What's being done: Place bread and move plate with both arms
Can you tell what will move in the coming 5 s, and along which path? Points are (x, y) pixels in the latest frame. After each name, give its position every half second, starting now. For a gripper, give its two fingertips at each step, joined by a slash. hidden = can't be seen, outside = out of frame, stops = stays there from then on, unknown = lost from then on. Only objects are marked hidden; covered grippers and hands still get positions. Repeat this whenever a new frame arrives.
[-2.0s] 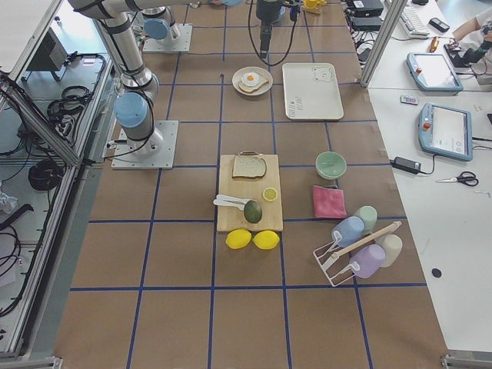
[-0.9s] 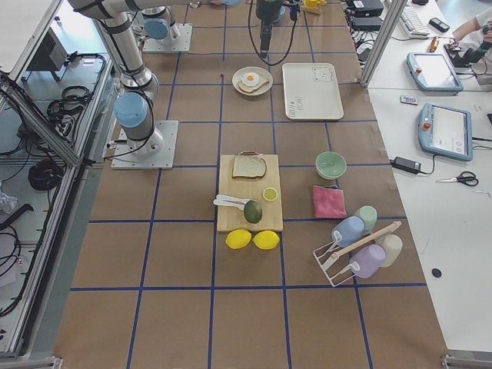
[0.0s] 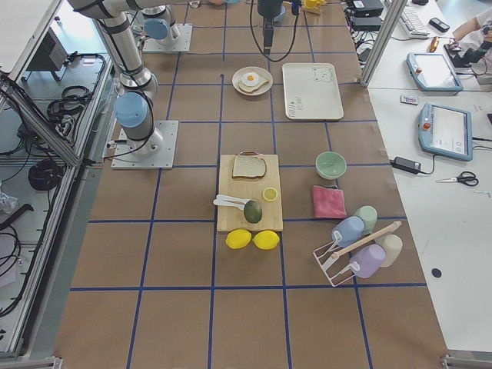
robot's right gripper: (268, 39)/(267, 54) (266, 37)/(266, 53) (266, 38)/(266, 53) (265, 46)/(265, 59) (266, 63)/(265, 76) (269, 95)/(264, 109) (273, 125)/(267, 138) (275, 140)/(269, 151) (272, 148)/(267, 159) (266, 155)/(262, 164) (263, 158)/(258, 165)

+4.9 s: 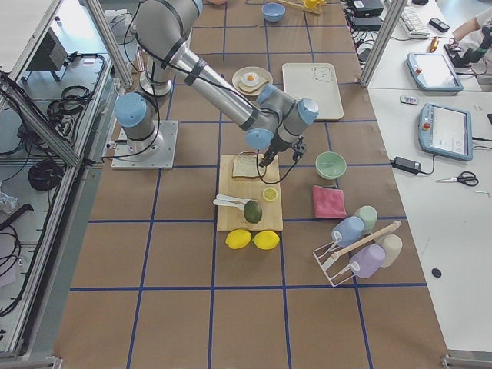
bread slice: (249, 167) (250, 164) (251, 161) (252, 155) (253, 124) (254, 92) (255, 69) (254, 72) (253, 75) (252, 78) (252, 79)
robot's right gripper: (264, 157)/(259, 166) (261, 160)/(259, 163) (261, 160)/(261, 161) (262, 146)/(261, 146) (270, 108)/(270, 108) (270, 67)/(270, 67) (261, 56)/(260, 57) (257, 59)/(256, 59) (259, 63)/(258, 63) (264, 60)/(258, 65) (275, 51)/(267, 64)

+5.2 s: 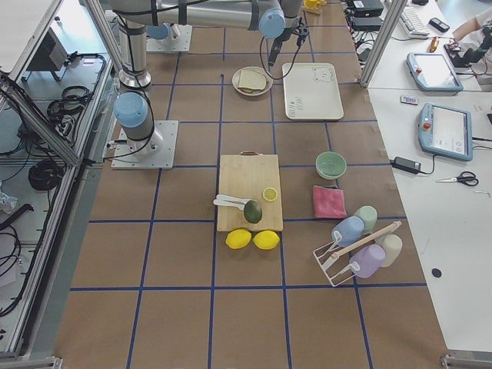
robot's left gripper: outside outside outside outside outside outside (266, 11)/(270, 20) (253, 37)/(255, 47) (249, 50)/(252, 60) (249, 57)/(252, 67) (249, 59)/(251, 70)
robot's right gripper: (276, 51)/(271, 65) (276, 54)/(276, 68) (270, 51)/(271, 65) (271, 55)/(272, 69) (272, 60)/(274, 75) (268, 58)/(269, 74) stops

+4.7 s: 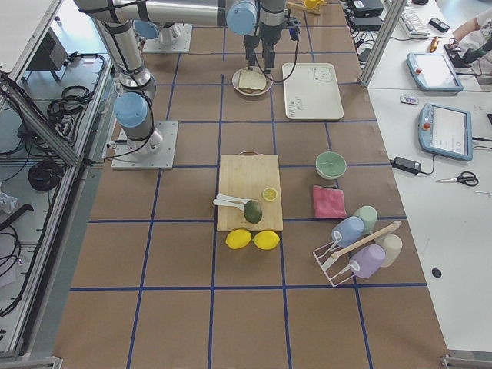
bread slice: (252, 80) (252, 80) (252, 79) (252, 79) (256, 77) (263, 74) (271, 72) (280, 74) (291, 79) (302, 84) (304, 86)
cream plate with bread and fried egg: (252, 81) (252, 81) (252, 80) (252, 79) (256, 78) (263, 75) (271, 72) (280, 75) (291, 80) (302, 85) (304, 87)
robot's left gripper: (249, 59)/(251, 69) (249, 60)/(251, 70) (249, 63)/(251, 70) (250, 65)/(250, 68) (253, 65)/(253, 65) (256, 62)/(256, 63) (264, 58)/(264, 58) (285, 52)/(286, 53) (300, 62)/(300, 62) (300, 69)/(300, 69) (300, 70)/(301, 72)

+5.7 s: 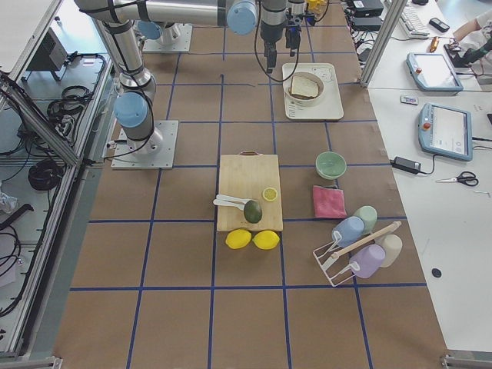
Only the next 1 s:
robot's left gripper: (283, 37)/(287, 45) (263, 1)/(266, 10) outside

